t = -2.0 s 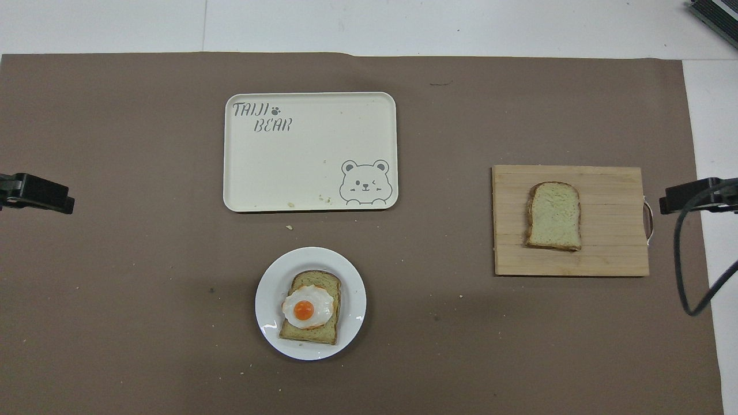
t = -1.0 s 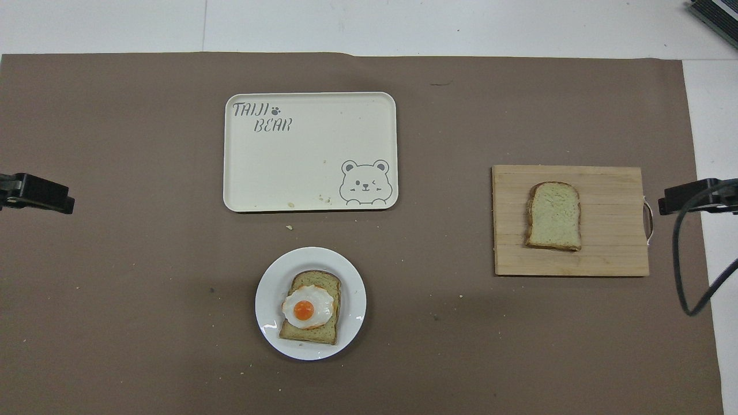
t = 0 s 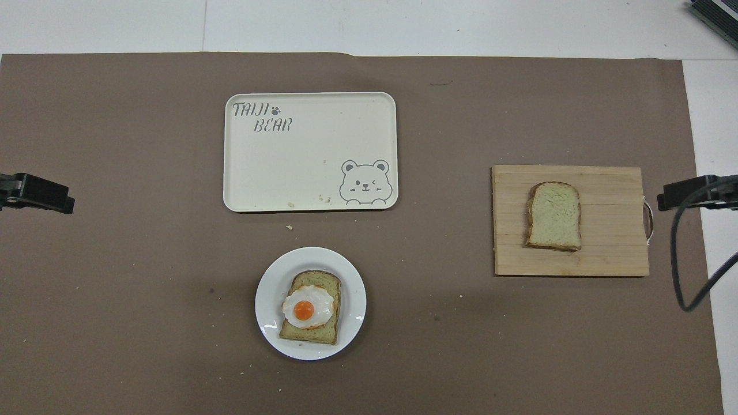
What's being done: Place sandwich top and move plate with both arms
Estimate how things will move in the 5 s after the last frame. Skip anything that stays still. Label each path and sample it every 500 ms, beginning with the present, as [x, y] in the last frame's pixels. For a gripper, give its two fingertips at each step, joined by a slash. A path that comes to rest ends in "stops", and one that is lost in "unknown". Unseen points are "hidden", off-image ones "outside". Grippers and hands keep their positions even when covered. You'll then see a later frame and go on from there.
plain bread slice: [553, 216] [553, 216] [553, 216] [553, 216] [553, 216] [553, 216] [553, 216] [554, 211] [544, 204] [474, 215] [394, 247]
robot's right gripper: [733, 201]/[665, 202] [722, 187]/[657, 188] [670, 189]/[619, 193] [624, 200]/[582, 203] [606, 210]/[569, 211] [590, 213]/[562, 214] [576, 213]/[570, 213] [576, 207]/[574, 207] [579, 197]/[577, 197] [494, 206]/[491, 207] [391, 233]/[389, 233]

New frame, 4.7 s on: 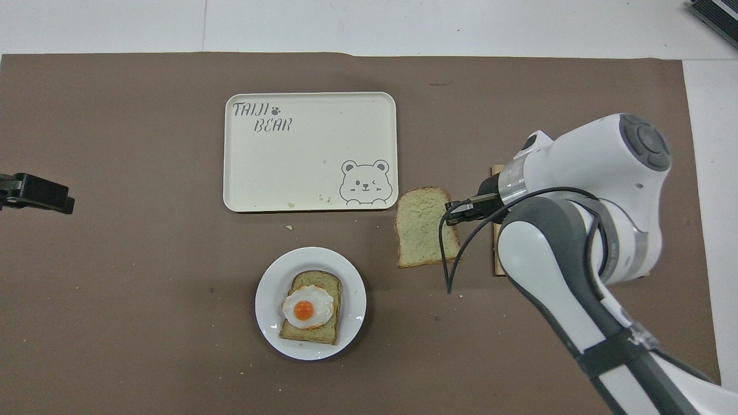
plain bread slice: [427, 227] [365, 265] [307, 301] [311, 299] [312, 299] [312, 299] [312, 299] [312, 299] [312, 300] [300, 287] [282, 226]
round white plate: [310, 303] [310, 303] [310, 303] [310, 303] [310, 303] [310, 303] [310, 303] [310, 303] [310, 301] [300, 282] [284, 224]
bread slice with egg topping: [311, 308] [311, 308] [311, 308] [311, 308] [311, 308] [311, 308] [311, 308] [311, 308] [312, 307] [303, 291] [288, 232]
robot's left gripper: [63, 206]/outside [63, 206]/outside [63, 206]/outside [71, 206]/[4, 203] [115, 209]/[60, 207] [193, 230]/[157, 228] [228, 271]/[205, 263] [260, 292]/[243, 286] [281, 301]/[278, 301] [268, 284]/[266, 283] [251, 231]/[250, 232]
robot's right gripper: [448, 219]/[446, 219] [348, 255]/[345, 256] [328, 293]/[326, 294] [339, 286]/[330, 287] [383, 250]/[343, 251] [481, 199]/[436, 200] [521, 185]/[471, 185] [581, 189]/[524, 185] [654, 186]/[595, 173] [720, 205]/[659, 197] [734, 210]/[669, 206]

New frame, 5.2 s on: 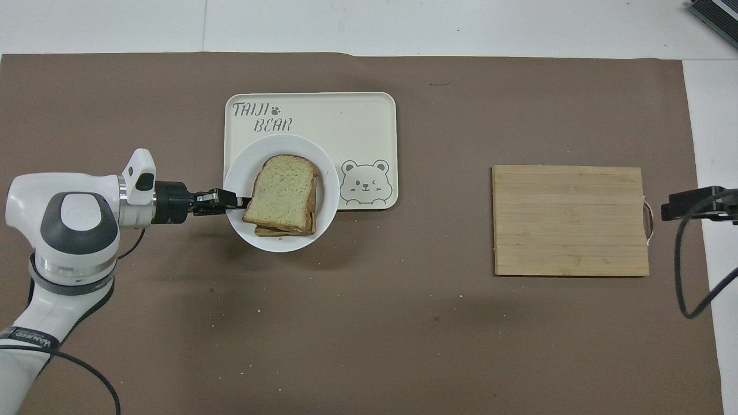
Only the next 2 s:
plain bread slice: [280, 193] [283, 143] [294, 142] stops
round white plate: [281, 193] [282, 144] [291, 144] stops
bread slice with egg topping: [286, 199] [286, 150] [296, 148] stops
robot's left gripper: [249, 201]/[248, 202] [251, 155]/[249, 156] [265, 151]/[259, 155] [237, 132]/[211, 144] [168, 149]/[123, 154]

